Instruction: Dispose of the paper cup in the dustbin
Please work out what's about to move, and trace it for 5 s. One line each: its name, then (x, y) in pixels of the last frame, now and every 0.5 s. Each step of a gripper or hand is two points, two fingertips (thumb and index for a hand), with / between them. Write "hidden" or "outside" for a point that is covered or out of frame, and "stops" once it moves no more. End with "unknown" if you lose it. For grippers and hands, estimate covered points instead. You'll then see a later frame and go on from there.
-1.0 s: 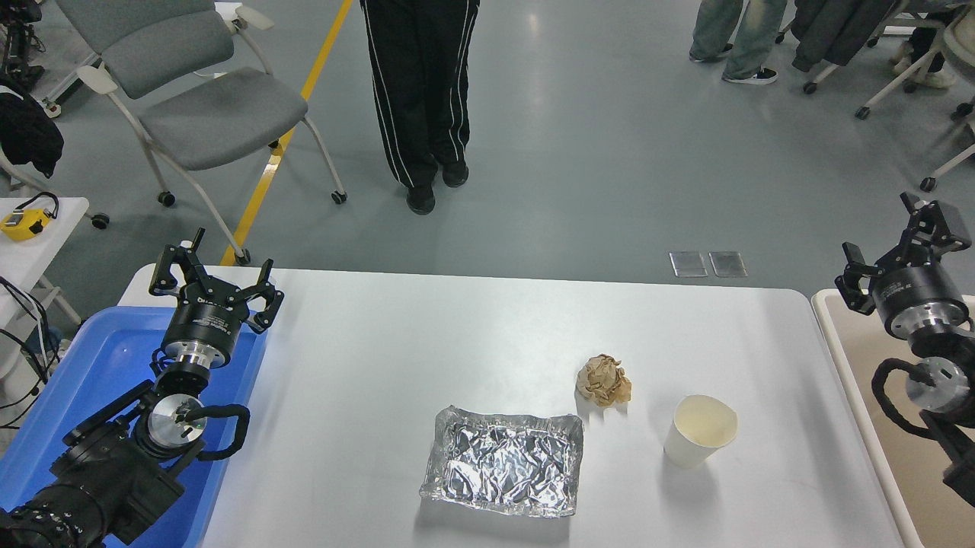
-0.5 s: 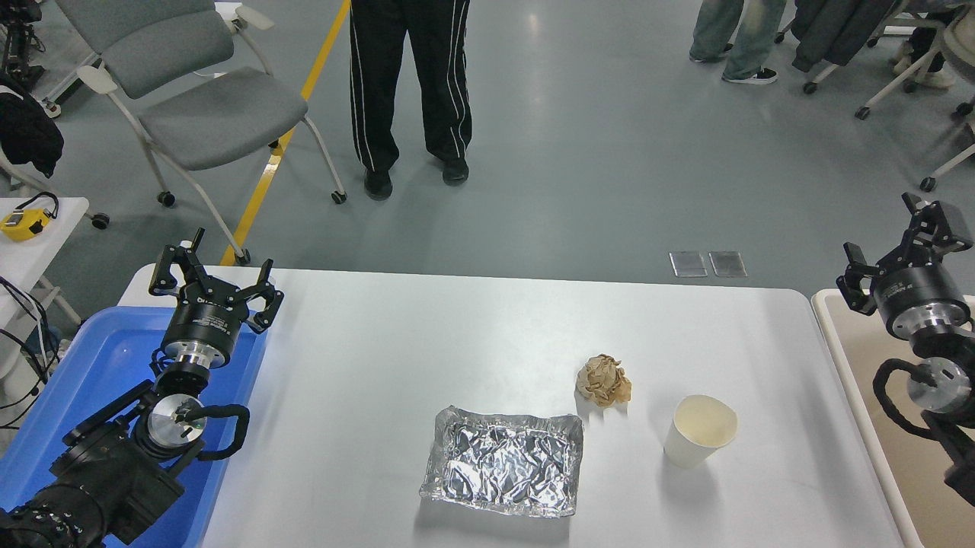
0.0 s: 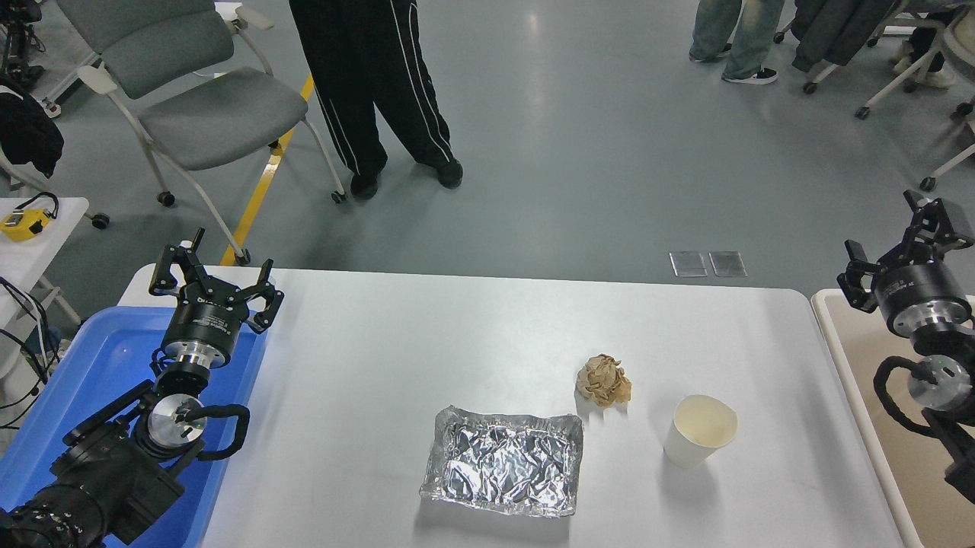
right gripper: (852, 242)/(908, 192) (852, 238)/(910, 188) (853, 234)/(911, 184) (857, 234)/(912, 183) (854, 200)/(886, 188) (803, 227)/(816, 221) (716, 295)/(725, 299) (698, 363)/(715, 374) (708, 423)/(727, 434) (710, 426)/(726, 439) (718, 414)/(728, 425)
human hand on the right: outside outside (366, 75)/(376, 97) (392, 86)/(405, 109) (368, 101)/(381, 121) (348, 104)/(357, 121) (350, 82)/(361, 96) (340, 84)/(350, 97) (340, 88)/(350, 100) (322, 96)/(330, 109) (304, 102)/(312, 115)

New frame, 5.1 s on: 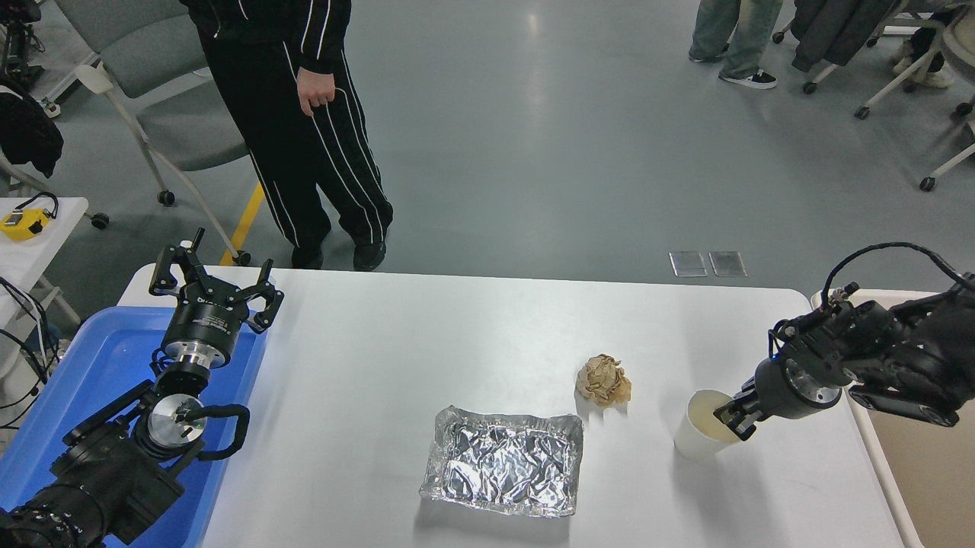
white paper cup: (707, 423) (704, 419) (696, 334) (800, 267) hidden hidden (963, 420) hidden hidden hidden hidden
right gripper: (719, 413)/(728, 423) (715, 407)/(724, 417) (710, 329)/(718, 337) (811, 272)/(815, 279) outside outside (951, 422)/(948, 432) (945, 413)/(946, 446) (940, 363)/(948, 401) (914, 249)/(913, 303) (885, 119)/(842, 187)
human hand on the right: (302, 104)/(309, 116) (291, 102)/(300, 116) (291, 100)/(300, 113) (284, 106)/(301, 124) (283, 96)/(316, 111) (255, 82)/(286, 91) (196, 67)/(213, 75) (193, 65)/(205, 76) (230, 83)/(240, 94) (261, 95)/(270, 105) (267, 94)/(277, 104)
human hand on the left: outside outside outside (200, 35)/(203, 44) (191, 49)/(195, 59) (180, 58)/(185, 69) (171, 57)/(177, 67) (170, 58)/(176, 69) stops

